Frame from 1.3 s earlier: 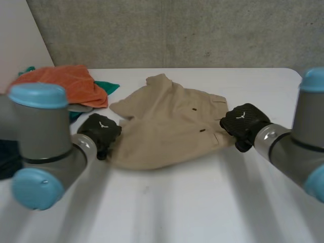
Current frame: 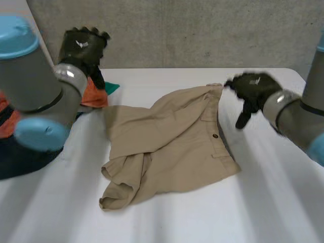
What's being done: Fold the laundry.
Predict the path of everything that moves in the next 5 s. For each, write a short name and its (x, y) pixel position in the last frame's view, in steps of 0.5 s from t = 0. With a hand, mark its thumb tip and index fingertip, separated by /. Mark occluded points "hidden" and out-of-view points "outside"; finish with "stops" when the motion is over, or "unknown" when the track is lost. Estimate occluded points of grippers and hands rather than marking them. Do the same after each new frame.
khaki shorts: (166, 145) (164, 146) (162, 147) (163, 148) (164, 146) (166, 141) (166, 141) (178, 123) (168, 91) (167, 134) (159, 142)
left black-gloved robot hand: (102, 88)/(108, 37) (102, 136)/(109, 100) (103, 178)/(111, 151) (102, 196)/(117, 164) (99, 197)/(113, 174) (95, 168)/(101, 149) (92, 182)/(99, 164) (95, 103)/(98, 86) (89, 85)/(91, 68) (89, 185)/(96, 167) (85, 159)/(89, 143)
right black-gloved robot hand: (238, 127)/(225, 86) (231, 160)/(219, 129) (226, 184)/(213, 164) (227, 179)/(213, 161) (232, 181)/(219, 159) (227, 185)/(213, 160) (232, 174)/(222, 159) (246, 113)/(235, 100) (245, 83)/(237, 69) (258, 166)/(242, 149) (240, 183)/(224, 153)

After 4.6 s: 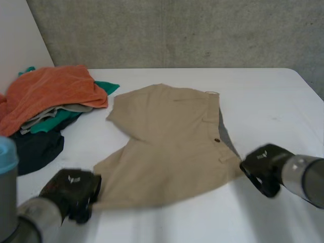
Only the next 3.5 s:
khaki shorts: (167, 147) (164, 147) (188, 173) (199, 179) (199, 177) (202, 182) (188, 51) (165, 107)
left black-gloved robot hand: (90, 211)/(98, 192) (85, 169)/(91, 153) (89, 220)/(100, 199) (102, 215)/(117, 179) (116, 224)/(133, 191) (124, 238)/(140, 213) outside (105, 126)/(110, 108)
right black-gloved robot hand: (262, 188)/(243, 170) (246, 189)/(228, 161) (273, 220)/(250, 199) (272, 207)/(252, 189) (262, 187)/(248, 171) (267, 208)/(248, 191) outside (223, 112)/(212, 96)

